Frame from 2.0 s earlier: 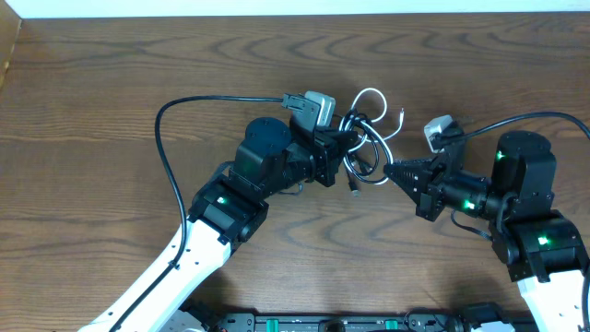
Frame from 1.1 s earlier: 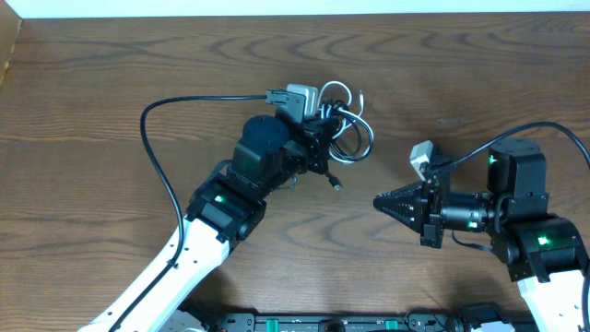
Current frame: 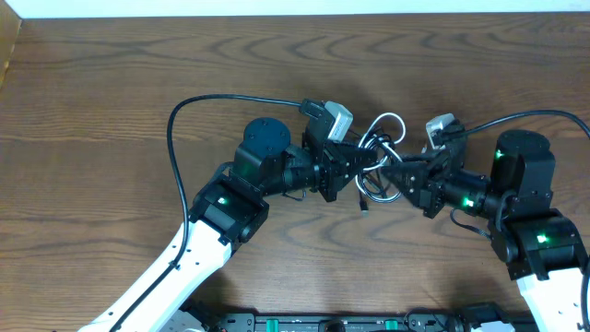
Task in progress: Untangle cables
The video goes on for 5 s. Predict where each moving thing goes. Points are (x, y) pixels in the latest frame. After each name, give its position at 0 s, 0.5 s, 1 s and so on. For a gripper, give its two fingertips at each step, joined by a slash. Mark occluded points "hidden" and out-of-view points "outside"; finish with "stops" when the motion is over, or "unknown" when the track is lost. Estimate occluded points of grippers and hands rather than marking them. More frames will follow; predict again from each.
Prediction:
white cable: (380, 159) (374, 150) (355, 130) (324, 110) (340, 141) (360, 172) (362, 175) (365, 176) (370, 178) (375, 180) (377, 179)
black cable with large plug: (377, 164) (368, 159) (352, 147) (329, 126) (340, 150) (353, 181) (357, 184) (362, 183) (368, 184) (374, 186) (375, 182)
black cable with small plugs: (373, 172) (364, 166) (348, 154) (324, 131) (334, 155) (347, 182) (352, 185) (356, 184) (362, 186) (368, 188) (370, 185)
robot's left gripper: (383, 154)/(384, 155) (373, 141)/(374, 142) (354, 126)/(356, 127) (318, 102)/(320, 102) (338, 124)/(340, 125) (357, 160)/(358, 161) (365, 164)/(365, 165) (369, 161)/(370, 163) (373, 163)/(374, 165) (377, 160)/(378, 162) (387, 168)/(388, 170)
robot's right gripper: (384, 168)/(389, 164) (380, 172)/(380, 172) (371, 194)/(371, 194) (371, 213)/(372, 209) (373, 206)/(395, 182) (381, 186)/(417, 163) (370, 197)/(396, 168) (368, 202)/(390, 170) (367, 205)/(382, 171) (369, 201)/(379, 176) (374, 186)/(374, 186)

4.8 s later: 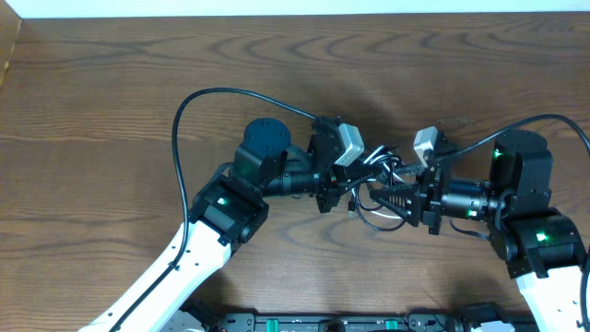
white cable: (378, 182) (376, 177) (364, 170) (350, 163) (347, 165) (344, 166) (341, 171) (340, 177) (338, 183) (331, 182) (323, 179)
black cable with large plug: (377, 187) (374, 177) (362, 165) (347, 155) (341, 153) (335, 150) (341, 159) (351, 172) (360, 185) (357, 182) (351, 175)
black cable with small plugs: (372, 189) (369, 181) (356, 171) (340, 162) (330, 153) (320, 145) (329, 155) (342, 170) (355, 184) (354, 186) (350, 183)
robot's left gripper: (387, 169)/(388, 171) (383, 157)/(384, 158) (349, 129)/(351, 130) (307, 118)/(308, 118) (293, 115)/(295, 115) (302, 115)/(303, 115) (304, 107)/(306, 108) (333, 129)/(335, 130) (354, 152)/(355, 153) (361, 155)/(362, 157) (364, 153)/(365, 154)
robot's right gripper: (372, 192)/(376, 180) (374, 188)/(374, 188) (375, 185)/(375, 185) (374, 184)/(374, 184) (370, 195)/(379, 173) (367, 205)/(386, 173) (374, 202)/(404, 193) (377, 181)/(408, 172) (371, 182)/(394, 167) (367, 188)/(382, 173) (372, 182)/(372, 182)

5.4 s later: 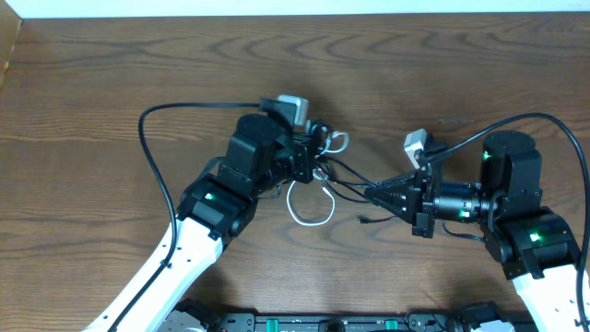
white cable: (317, 176) (289, 176) (294, 167) (309, 160) (338, 179) (346, 173) (353, 167) (360, 170) (366, 173) (369, 180) (366, 191)
black cable with large plug: (346, 170) (330, 168) (334, 169) (343, 172) (353, 177) (358, 170) (365, 161) (371, 161) (378, 161) (381, 166) (380, 177)
black cable with small plugs: (347, 182) (331, 181) (334, 180) (341, 181) (359, 205) (356, 197) (358, 189) (367, 189) (376, 188) (380, 192) (380, 200)
robot's left gripper: (326, 132)/(328, 133) (277, 126)/(278, 126) (274, 123)/(276, 122) (326, 128)/(327, 129) (352, 144)/(353, 146) (361, 147)/(361, 149) (372, 132)/(373, 134) (395, 129)/(396, 130) (400, 133)/(401, 135) (367, 114)/(394, 128) (317, 108)/(352, 112)
robot's right gripper: (366, 193)/(366, 193) (369, 193)/(369, 193) (374, 198)/(392, 189) (369, 201)/(391, 187) (363, 206)/(381, 183) (359, 207)/(374, 167) (357, 205)/(370, 161) (357, 200)/(371, 160) (364, 181)/(364, 181) stops

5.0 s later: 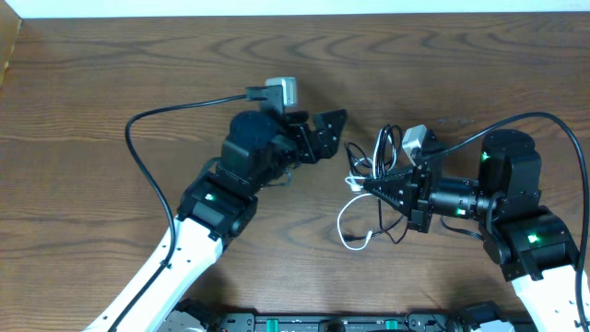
white cable: (366, 191) (368, 185) (371, 181) (374, 149) (378, 117) (335, 153) (298, 181) stops
black cable with large plug: (380, 177) (382, 173) (386, 170) (392, 138) (398, 107) (349, 136) (312, 159) (316, 155) stops
black cable with small plugs: (380, 200) (382, 197) (384, 195) (382, 164) (379, 134) (339, 170) (306, 198) stops
robot's left gripper: (317, 108)/(352, 112) (311, 123)/(346, 134) (336, 136)/(359, 175) (336, 130)/(355, 179) (242, 107)/(284, 123) (198, 125)/(238, 117) (199, 130)/(239, 121) (196, 137)/(236, 126) (196, 142)/(235, 130) stops
robot's right gripper: (365, 184)/(365, 184) (373, 172)/(373, 172) (374, 171)/(374, 171) (376, 140)/(376, 140) (380, 93)/(380, 93) (327, 133)/(338, 129) (325, 156)/(344, 153) (327, 172)/(356, 167) (301, 203)/(329, 177) (287, 211)/(298, 196) (289, 209)/(289, 209)

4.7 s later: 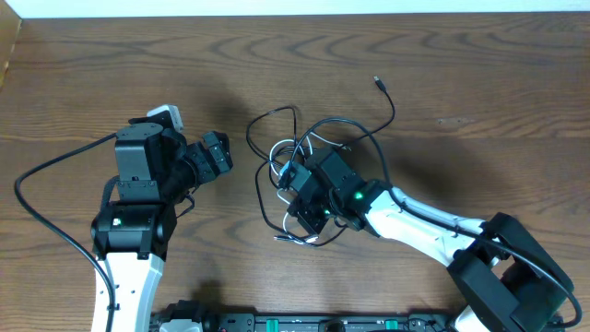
white cable: (301, 179) (298, 181) (318, 164) (352, 156) (387, 129) (407, 113) (424, 102) (438, 102) (473, 131) (502, 157) hidden
black cable with small plugs: (306, 196) (307, 196) (309, 197) (324, 198) (325, 199) (325, 199) (325, 199) (325, 199) (328, 197) (335, 194) (334, 194)
robot's right gripper: (289, 210)/(289, 210) (290, 195)/(290, 195) (343, 149)/(343, 149) (388, 124)/(388, 124) (472, 94)/(472, 94) (502, 56)/(502, 56) (524, 15)/(524, 15) (553, 20)/(553, 20) outside outside outside

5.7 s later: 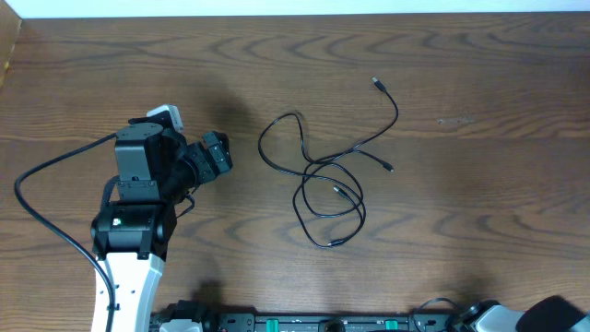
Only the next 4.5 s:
black cable with large plug: (326, 157) (326, 157) (326, 157) (326, 157) (326, 157) (326, 157) (326, 157) (326, 157) (329, 148) (332, 136)
robot's right gripper: outside outside outside outside (534, 108)/(567, 132) (413, 105)/(449, 105) (319, 114)/(349, 93) (286, 149)/(312, 129) (291, 148)/(291, 148) (314, 90)/(314, 90)

